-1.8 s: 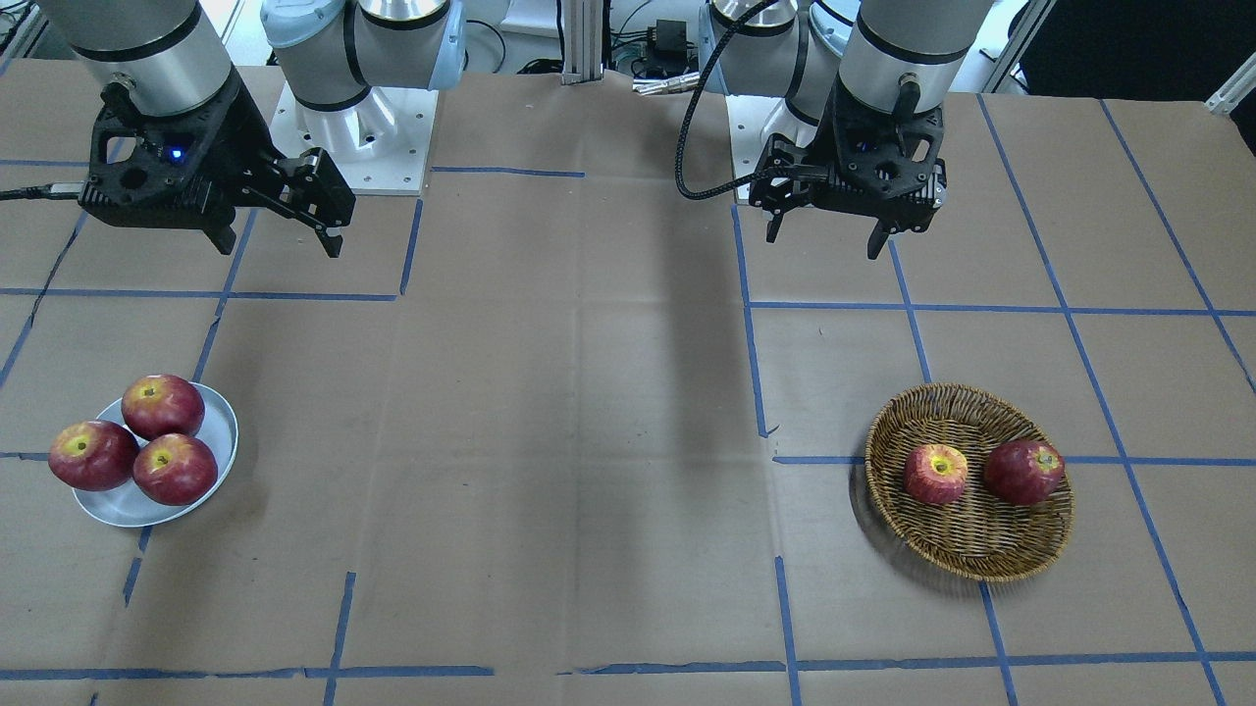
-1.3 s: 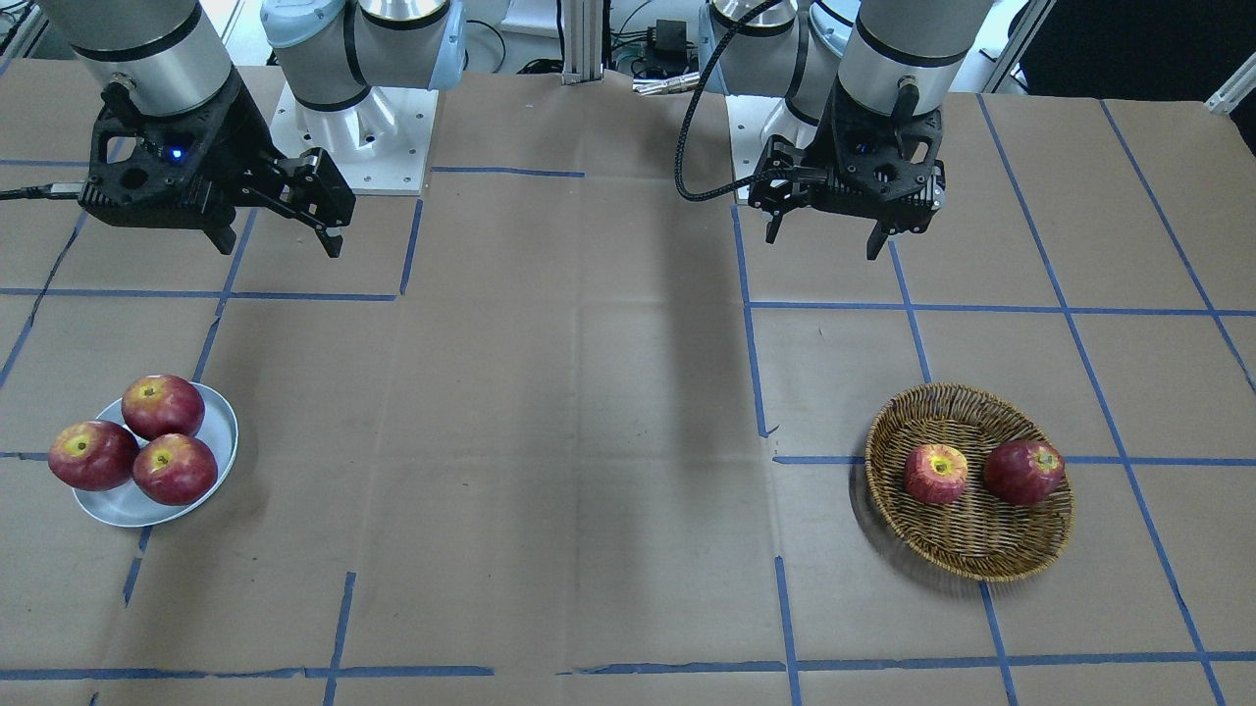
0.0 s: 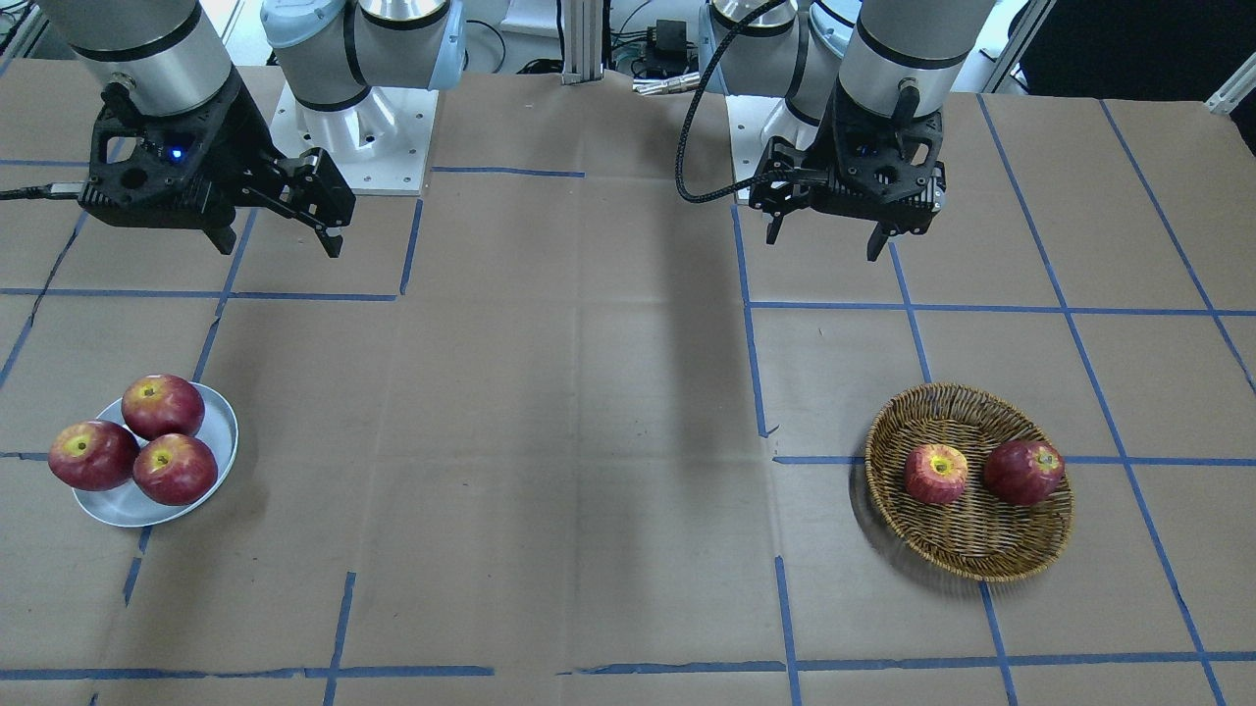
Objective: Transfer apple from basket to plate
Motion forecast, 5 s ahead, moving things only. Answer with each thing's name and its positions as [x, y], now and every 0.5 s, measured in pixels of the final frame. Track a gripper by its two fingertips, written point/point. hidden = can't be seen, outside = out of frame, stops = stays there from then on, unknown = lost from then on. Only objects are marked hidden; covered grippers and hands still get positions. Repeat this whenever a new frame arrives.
red and yellow apple: [936, 475] [936, 475] [936, 475] [936, 475] [936, 475] [936, 475] [912, 476] [849, 479] [786, 482] [697, 476] [604, 469]
robot's left gripper: [866, 254]/[775, 239] [867, 255]/[776, 240] [905, 300]/[818, 280] [965, 432]/[888, 405] [970, 475]/[898, 446] [967, 482]/[897, 453] [954, 481]/[904, 460] [948, 484]/[907, 469] [819, 482]/[774, 472] [667, 462]/[623, 458] [619, 465]/[577, 462]

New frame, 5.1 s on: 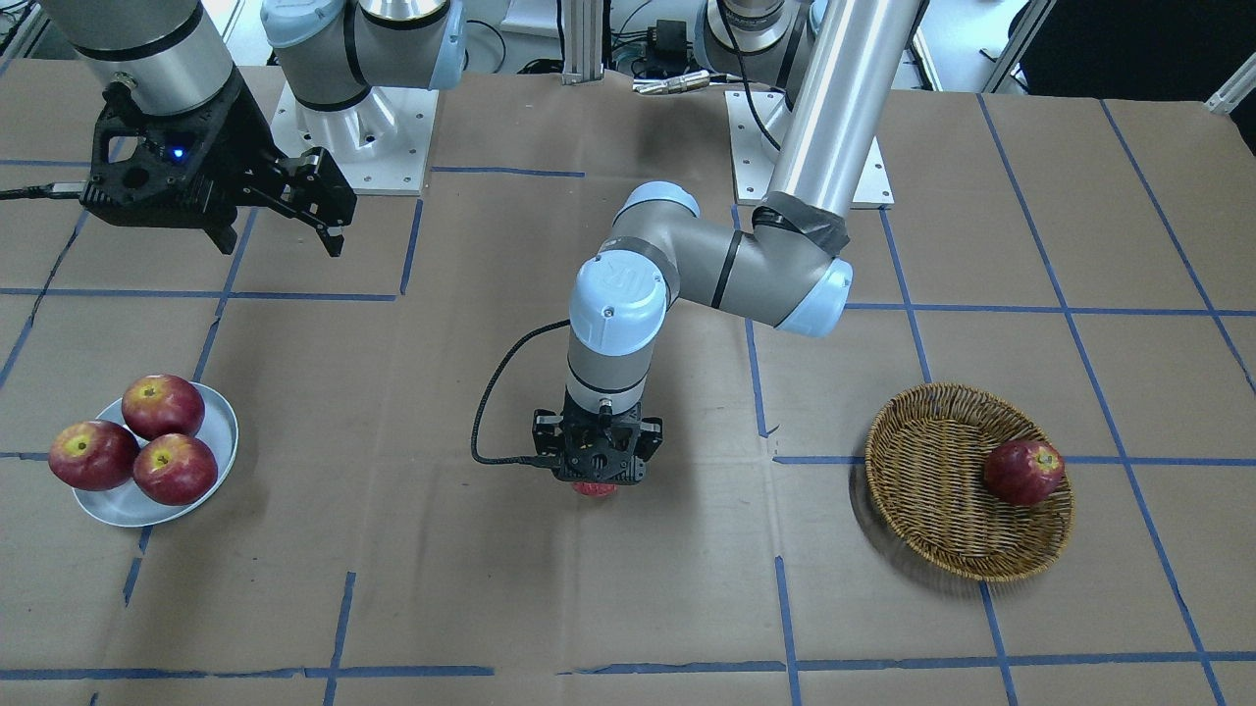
robot's left gripper: [616, 466]/[574, 463] [599, 468]/[557, 465] [600, 464]/[547, 460] [621, 450]/[544, 445] [720, 436]/[632, 424] [823, 359]/[729, 346] [876, 255]/[781, 240] [862, 233]/[775, 219] [861, 247]/[775, 233] stops
robot's right gripper: [334, 249]/[237, 246] [334, 249]/[237, 246] [334, 249]/[237, 246] [334, 249]/[237, 247] [336, 252]/[238, 249] [366, 290]/[272, 280] [498, 346]/[405, 349] [587, 408]/[503, 407] [605, 455]/[529, 454] [603, 466]/[532, 465] [601, 482]/[541, 481]

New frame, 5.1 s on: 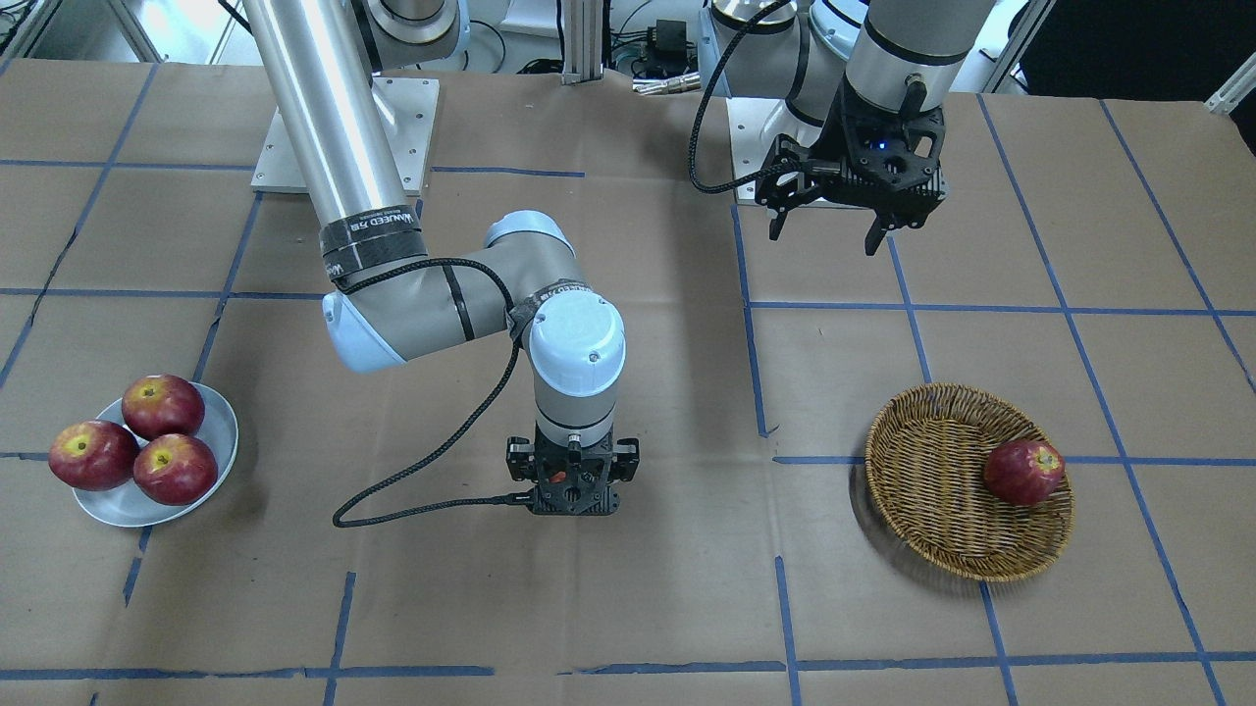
red and yellow apple: [575, 473] hidden hidden hidden [69, 418] [76, 421] [92, 428] [103, 427] [113, 423] stops
robot's right gripper: [599, 483]/[542, 482] [585, 483]/[543, 482] [463, 466]/[414, 465] [229, 451]/[173, 455] [115, 427]/[63, 434] [127, 431]/[77, 437] [138, 435]/[89, 442] [148, 435]/[81, 444] [116, 419]/[20, 430] [183, 339]/[79, 346] [316, 290]/[213, 292]

